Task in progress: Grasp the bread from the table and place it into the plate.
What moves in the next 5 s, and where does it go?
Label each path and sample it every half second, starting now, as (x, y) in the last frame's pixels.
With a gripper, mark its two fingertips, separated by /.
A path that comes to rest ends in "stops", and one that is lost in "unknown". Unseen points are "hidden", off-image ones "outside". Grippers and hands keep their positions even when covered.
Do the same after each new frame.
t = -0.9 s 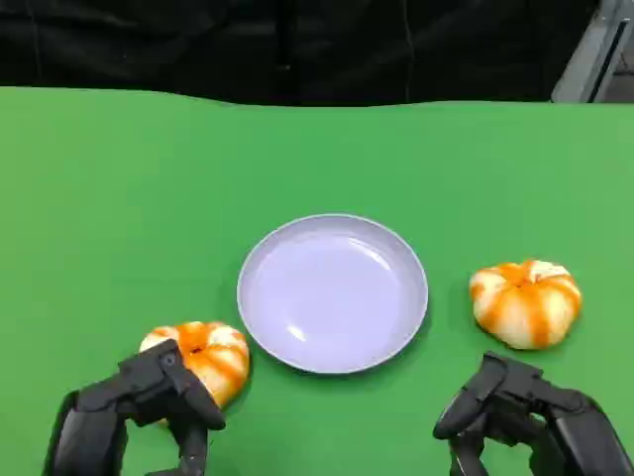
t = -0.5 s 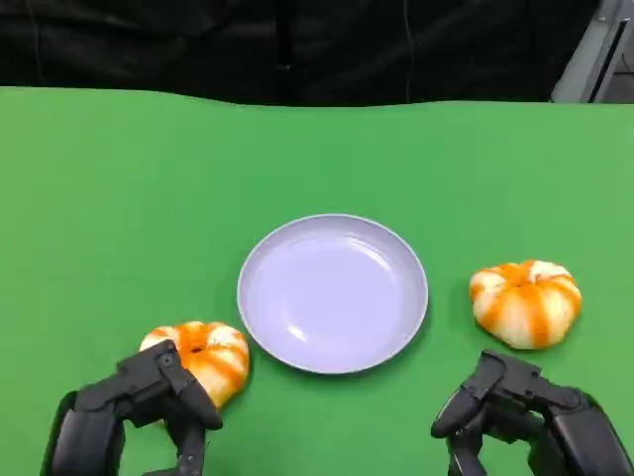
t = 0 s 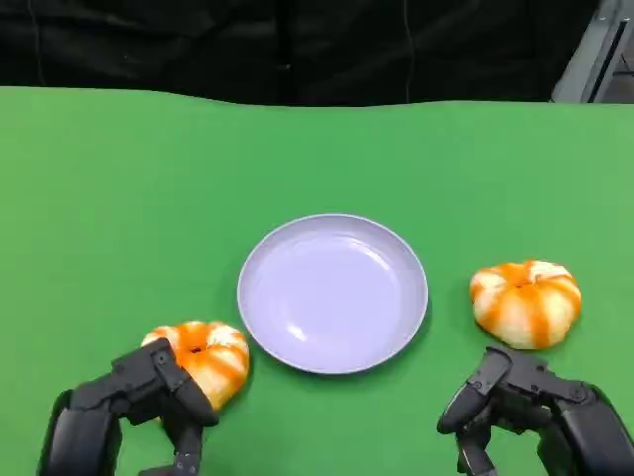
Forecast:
orange-striped bread bun: (194, 370) (194, 370) (194, 370) (194, 370) (194, 369) (182, 357) (186, 320) (237, 286) (295, 263) (325, 277) (326, 305)
left gripper: (177, 422)/(214, 422) (178, 416)/(216, 416) (183, 418)/(216, 390) (187, 419)/(216, 365) (197, 418)/(217, 344) (194, 393)/(207, 338) (201, 362)/(207, 313) (247, 332)/(255, 284) (301, 310)/(312, 263) (322, 323)/(350, 253) (320, 336)/(356, 230)
right gripper: (472, 432)/(441, 429) (471, 446)/(440, 446) (467, 445)/(437, 445) (464, 444)/(433, 443) (461, 444)/(430, 443) (461, 445)/(429, 445) (461, 445)/(429, 444) (459, 447)/(427, 446) (458, 450)/(426, 450) (458, 455)/(427, 455) (459, 456)/(426, 456)

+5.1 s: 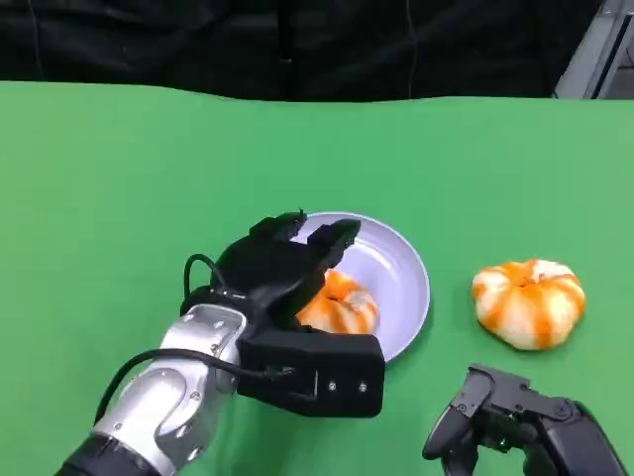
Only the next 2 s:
left gripper: (319, 338)/(356, 225) (290, 346)/(310, 227) (263, 378)/(281, 283) (219, 428)/(243, 377) (191, 446)/(221, 433)
right gripper: (459, 456)/(426, 456) (459, 456)/(426, 456) (458, 455)/(425, 455) (458, 449)/(426, 448) (465, 446)/(434, 445)

